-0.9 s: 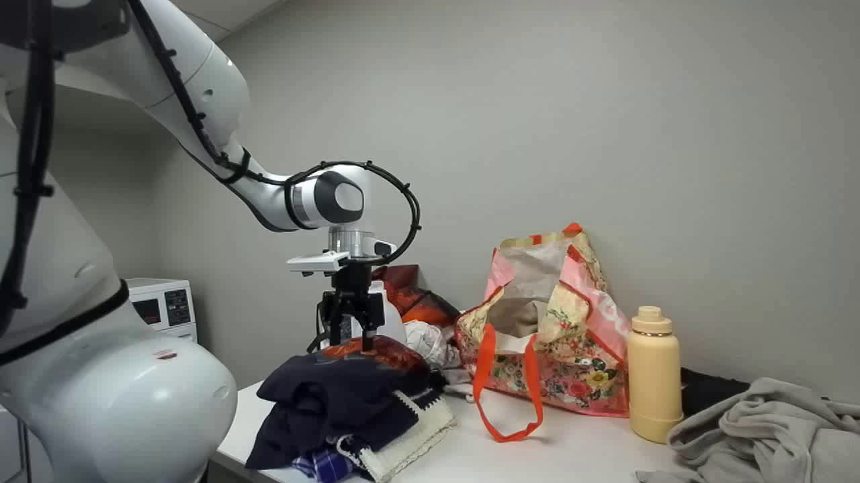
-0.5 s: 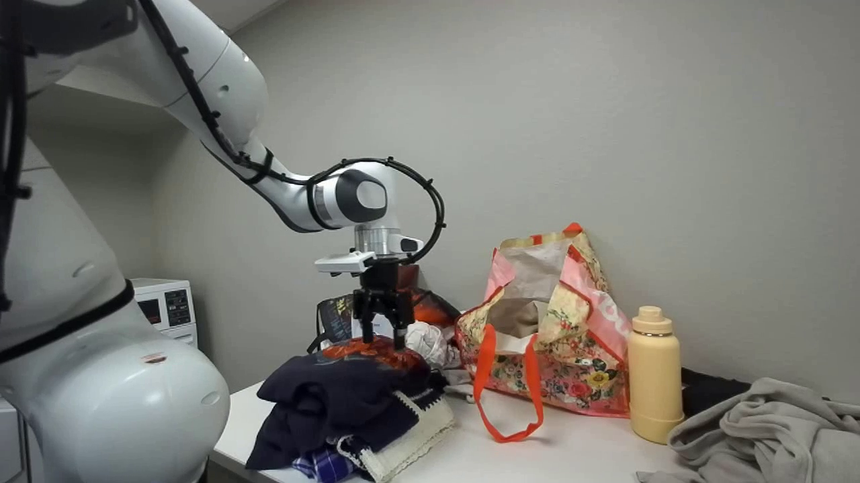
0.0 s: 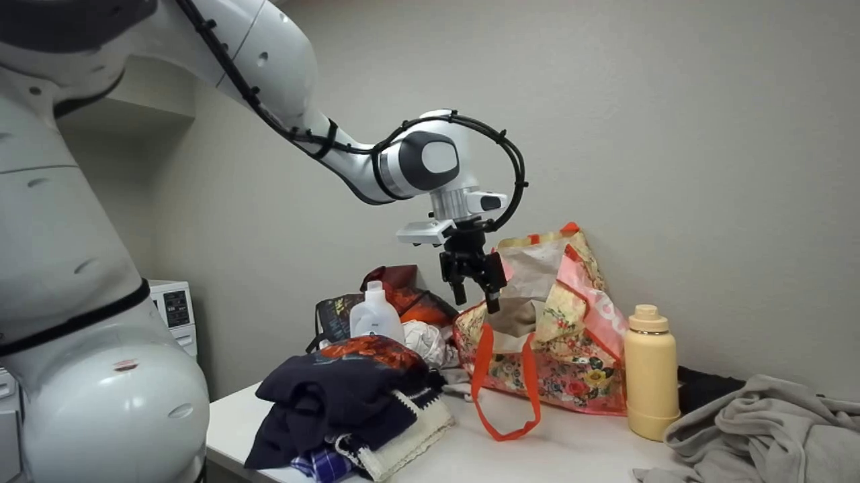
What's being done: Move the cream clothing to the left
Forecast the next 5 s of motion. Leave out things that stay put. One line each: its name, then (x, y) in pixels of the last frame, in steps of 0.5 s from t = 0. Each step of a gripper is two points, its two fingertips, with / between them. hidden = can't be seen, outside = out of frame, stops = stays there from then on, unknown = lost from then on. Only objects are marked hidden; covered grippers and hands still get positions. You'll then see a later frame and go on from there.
cream garment: (782, 437) (782, 437) (782, 437) (782, 437) (782, 437) (782, 440) (782, 441) (780, 438) (793, 386) (774, 263) (694, 244)
gripper: (494, 311)/(463, 303) (491, 317)/(461, 309) (596, 335)/(561, 321) (707, 343)/(663, 327) (792, 393)/(741, 369) (839, 459)/(782, 425) (819, 482)/(789, 463) (811, 442)/(803, 437) (808, 315)/(800, 312) (736, 169)/(730, 168) (651, 74)/(646, 73)

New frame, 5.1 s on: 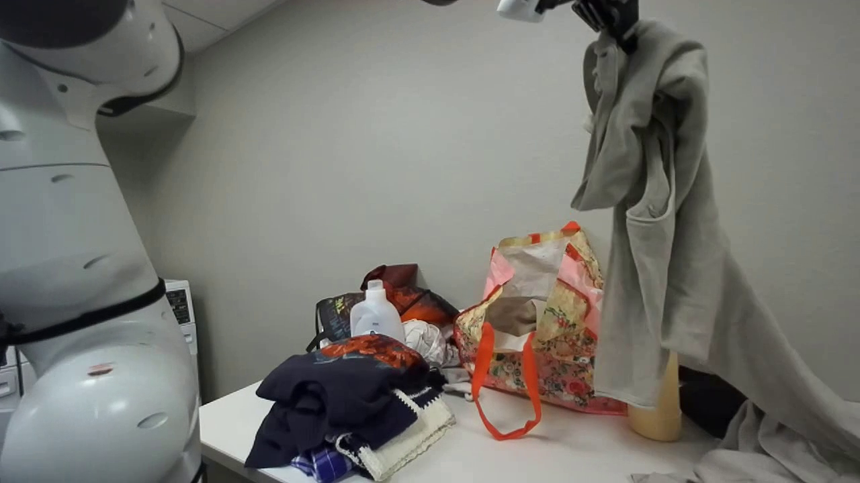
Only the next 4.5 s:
cream garment: (672, 241) (633, 223) (545, 240) (493, 281) (527, 310) (535, 353) (525, 404) (530, 431) (544, 442) (551, 448)
gripper: (634, 51)/(629, 50) outside (477, 31)/(473, 30) (466, 120)/(463, 119) (515, 182)/(513, 180) (561, 219)/(558, 217) (525, 320)/(523, 317) (523, 366)/(522, 362) (547, 381)/(544, 368) (557, 349)/(545, 327)

